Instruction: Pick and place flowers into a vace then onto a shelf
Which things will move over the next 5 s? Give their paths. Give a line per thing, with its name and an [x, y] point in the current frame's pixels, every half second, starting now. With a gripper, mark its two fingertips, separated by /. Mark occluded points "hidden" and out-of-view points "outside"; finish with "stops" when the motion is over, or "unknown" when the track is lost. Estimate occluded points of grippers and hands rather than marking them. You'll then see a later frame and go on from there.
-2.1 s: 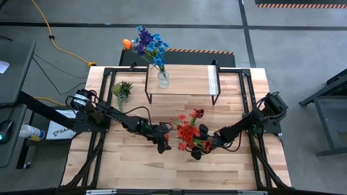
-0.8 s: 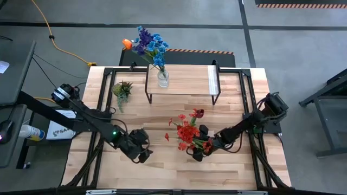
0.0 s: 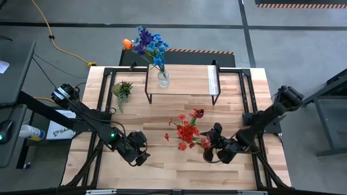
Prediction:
robot's right gripper: [196, 143]/[199, 135] [197, 147]/[199, 138] [197, 147]/[199, 138] [196, 148]/[199, 137] [193, 145]/[198, 135] [187, 146]/[192, 135] [185, 143]/[189, 132] [181, 144]/[185, 134] [179, 143]/[184, 133] [178, 141]/[183, 131] [179, 140]/[182, 132]

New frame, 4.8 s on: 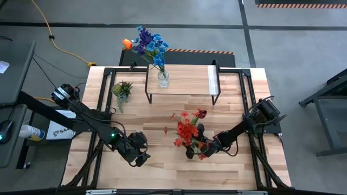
glass vase with red flowers: [188, 132] [190, 128] [179, 130] [168, 133] [170, 124] [191, 99] [213, 74] [212, 65] [207, 59] [196, 58] [195, 58]
robot's left gripper: [145, 147]/[150, 157] [145, 147]/[150, 157] [146, 148]/[150, 157] [146, 150]/[151, 159] [143, 157]/[146, 167] [144, 157]/[147, 167] [147, 155]/[150, 165] [148, 154]/[151, 163] stops
robot's right gripper: [178, 141]/[183, 132] [179, 140]/[182, 132] [170, 143]/[174, 134] [163, 141]/[167, 131] [171, 121]/[177, 112] [201, 94]/[210, 87] [214, 76]/[223, 70] [207, 80]/[216, 76] [198, 74]/[206, 70] [190, 73]/[198, 69] [190, 74]/[197, 69]

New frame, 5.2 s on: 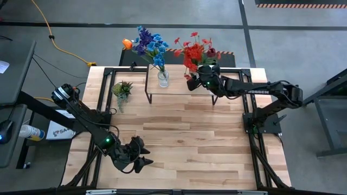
robot's right gripper: [191, 72]/[198, 68] [191, 73]/[199, 69] [190, 75]/[198, 71] [190, 76]/[198, 72] [190, 77]/[198, 72] [191, 77]/[198, 72] [191, 77]/[198, 73] [191, 77]/[199, 73] [191, 77]/[199, 73] [192, 78]/[199, 73] [192, 83]/[202, 76]

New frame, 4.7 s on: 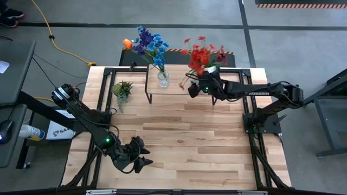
robot's left gripper: [149, 153]/[153, 162] [149, 153]/[153, 162] [149, 153]/[153, 162] [149, 153]/[153, 162] [149, 153]/[153, 162] [150, 154]/[153, 163] [151, 155]/[154, 164] [158, 137]/[159, 149] [147, 116]/[147, 128] [138, 117]/[136, 128] [137, 115]/[134, 127]
robot's right gripper: [191, 80]/[200, 75] [192, 83]/[202, 76] [191, 86]/[201, 79] [193, 86]/[203, 79] [197, 93]/[206, 86] [198, 107]/[205, 97] [215, 108]/[219, 96] [233, 104]/[234, 91] [235, 101]/[238, 90] [239, 97]/[241, 86] [236, 104]/[238, 93]

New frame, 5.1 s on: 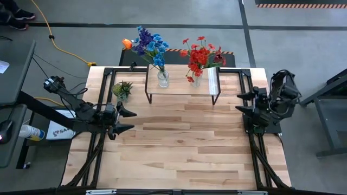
robot's left gripper: [137, 115]/[134, 127] [137, 115]/[134, 127] [139, 115]/[136, 126] [142, 110]/[138, 120] [141, 112]/[138, 123] [140, 112]/[138, 124] [141, 112]/[138, 123] [138, 109]/[136, 120] [133, 106]/[131, 118] [133, 108]/[130, 120] [135, 109]/[134, 120]
robot's right gripper: [235, 106]/[236, 95] [237, 112]/[235, 101] [237, 111]/[235, 99] [238, 108]/[236, 96] [233, 118]/[231, 106] [228, 128]/[224, 117] [224, 122]/[221, 110] [225, 117]/[222, 105] [226, 114]/[223, 101] [223, 113]/[221, 100] [220, 114]/[219, 102]

